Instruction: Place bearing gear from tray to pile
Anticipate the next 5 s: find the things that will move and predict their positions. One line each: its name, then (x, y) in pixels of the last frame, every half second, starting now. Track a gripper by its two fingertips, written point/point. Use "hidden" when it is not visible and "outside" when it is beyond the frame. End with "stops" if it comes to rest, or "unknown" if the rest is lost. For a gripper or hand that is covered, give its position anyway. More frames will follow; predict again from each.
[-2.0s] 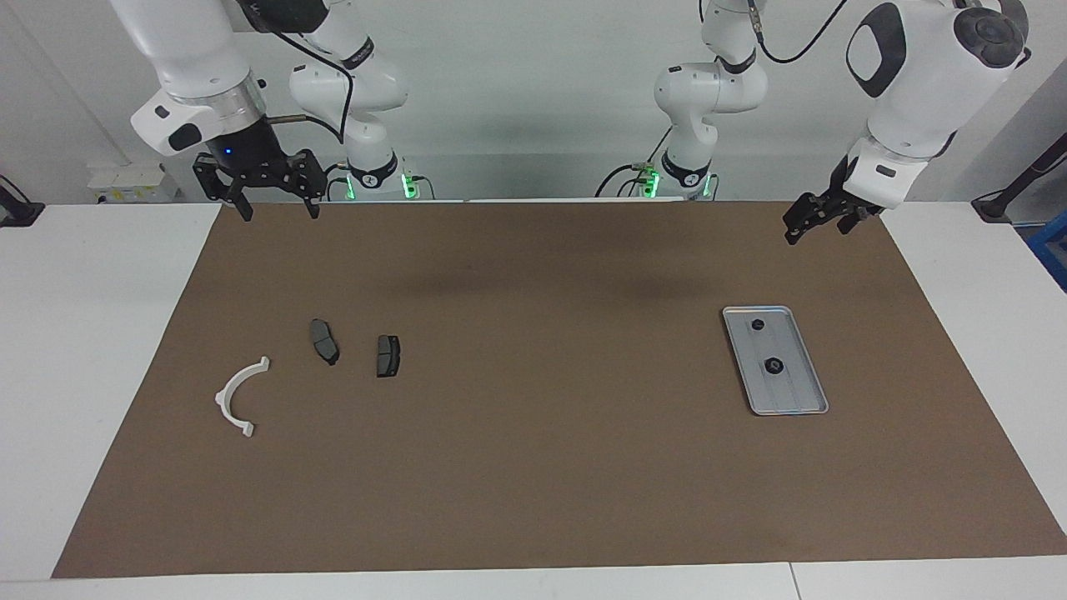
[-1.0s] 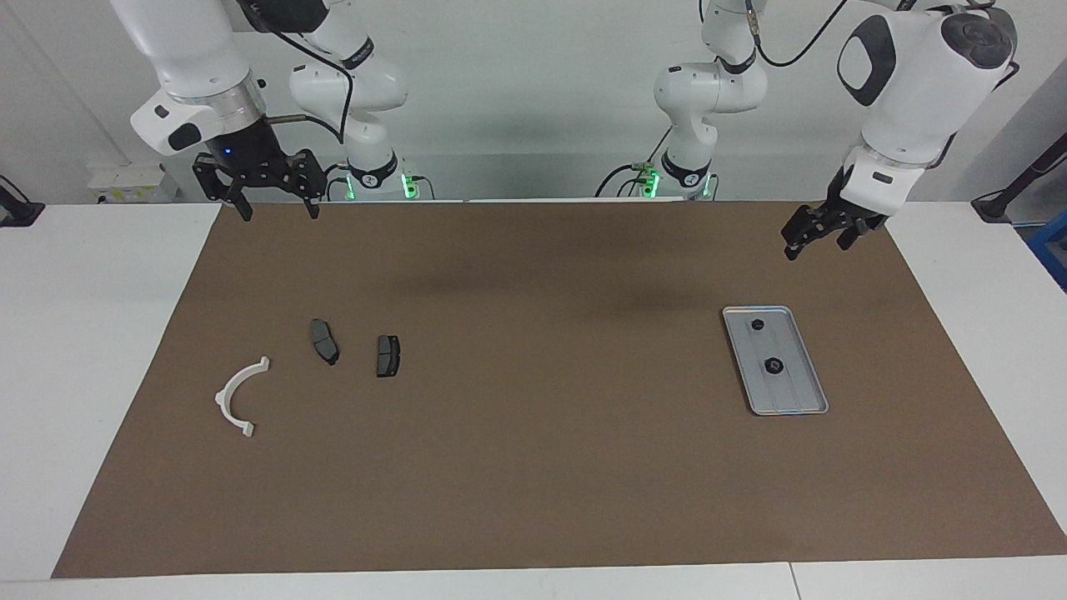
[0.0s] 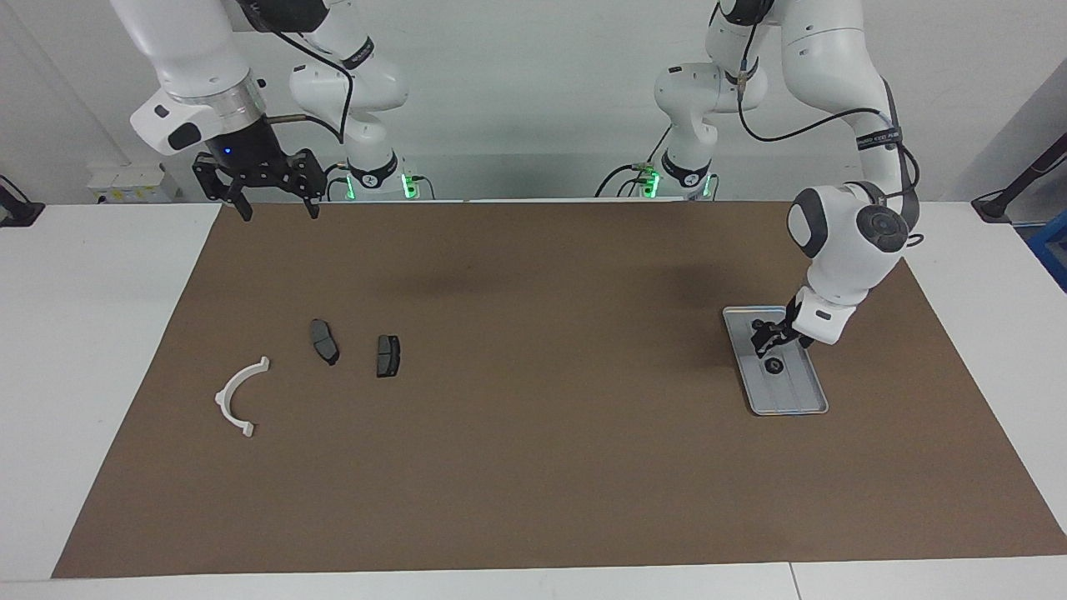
larger black bearing gear: (774, 365) (774, 365) (774, 365) (750, 365) (637, 368) (606, 367) stops
robot's left gripper: (761, 357)/(801, 346) (762, 368)/(793, 359) (771, 371)/(786, 367) (722, 373)/(735, 365) (605, 374)/(619, 366) (602, 377)/(620, 367) (674, 351)/(713, 335) (761, 322)/(795, 317) (755, 325)/(779, 321) stops
robot's right gripper: (249, 216)/(311, 214) (249, 214)/(311, 212) (249, 214)/(311, 212) (249, 214)/(311, 212) (250, 216)/(312, 214) (292, 272)/(349, 271) (379, 314)/(430, 319) (481, 325)/(530, 333) (556, 338)/(602, 350) (577, 355)/(622, 366) (587, 359)/(631, 368)

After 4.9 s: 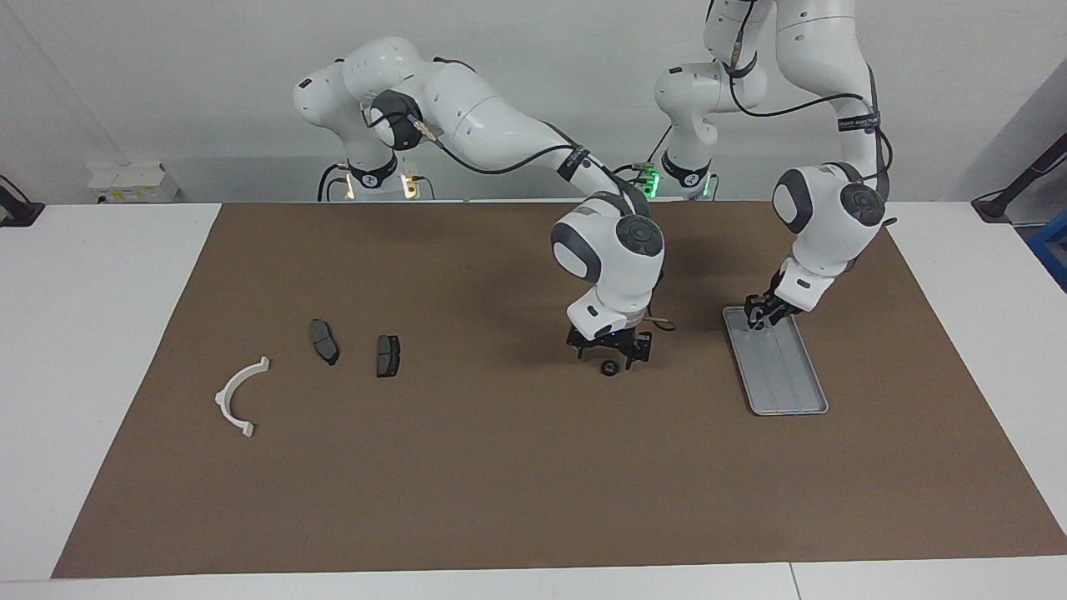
larger black bearing gear: (609, 367) (609, 367) (609, 367) (609, 367) (583, 365) (432, 362) (330, 412) (311, 424) stops
smaller black bearing gear: (757, 323) (757, 323) (757, 323) (757, 323) (768, 322) (680, 332) (604, 363) stops
robot's left gripper: (752, 326)/(773, 323) (751, 326)/(771, 323) (748, 327)/(764, 325) (756, 326)/(765, 325) (769, 324)/(778, 322) (684, 335)/(694, 331) (601, 369)/(611, 364) (601, 371)/(619, 363) (708, 350)/(746, 330) (797, 271)/(841, 258) (807, 261)/(852, 251)
robot's right gripper: (585, 359)/(629, 368) (588, 363)/(631, 372) (590, 366)/(627, 374) (602, 370)/(619, 374) (574, 367)/(591, 371) (426, 356)/(447, 357) (317, 414)/(338, 413) (299, 428)/(319, 425) (298, 434)/(318, 431) (362, 382)/(415, 381) (522, 313)/(571, 320)

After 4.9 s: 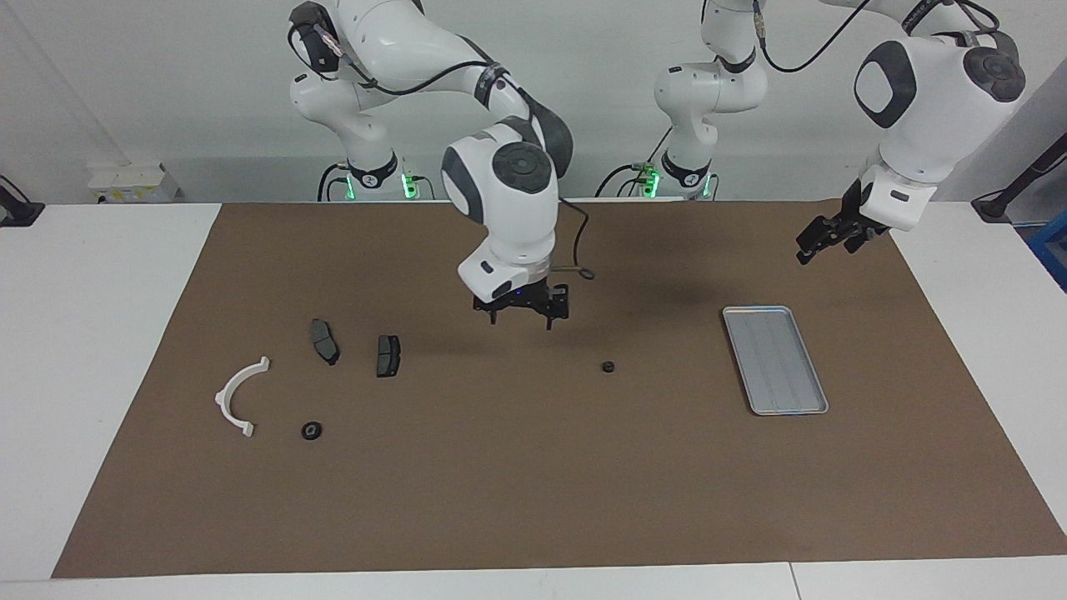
smaller black bearing gear: (607, 367) (607, 367) (607, 367) (607, 367) (607, 367) (605, 366) (553, 377) (443, 417) (377, 441) stops
robot's left gripper: (806, 260)/(850, 249) (797, 267)/(843, 259) (807, 242)/(855, 234) (788, 234)/(838, 228) stops
robot's right gripper: (501, 319)/(552, 325) (582, 327)/(628, 337) (582, 353)/(625, 364) (584, 357)/(624, 367) (585, 358)/(622, 367) (599, 364)/(611, 367) (577, 371)/(587, 373) (423, 408)/(436, 408) (367, 442)/(379, 440) (360, 434)/(387, 431) (330, 396)/(384, 391)

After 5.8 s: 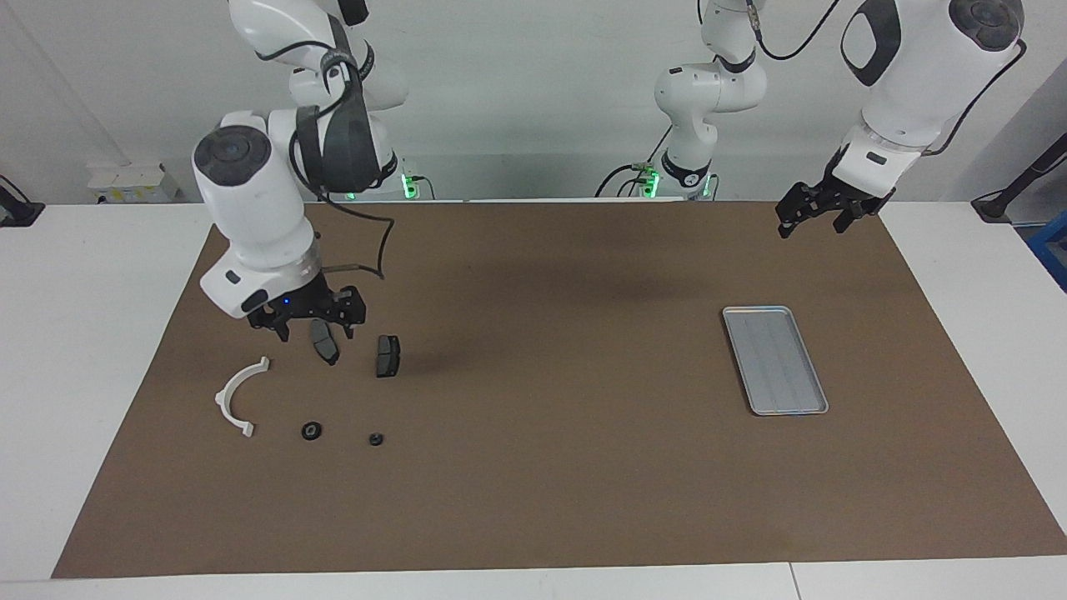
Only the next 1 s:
robot's right gripper: (286, 335)/(346, 333) (271, 211)/(332, 210) (279, 195)/(340, 191)

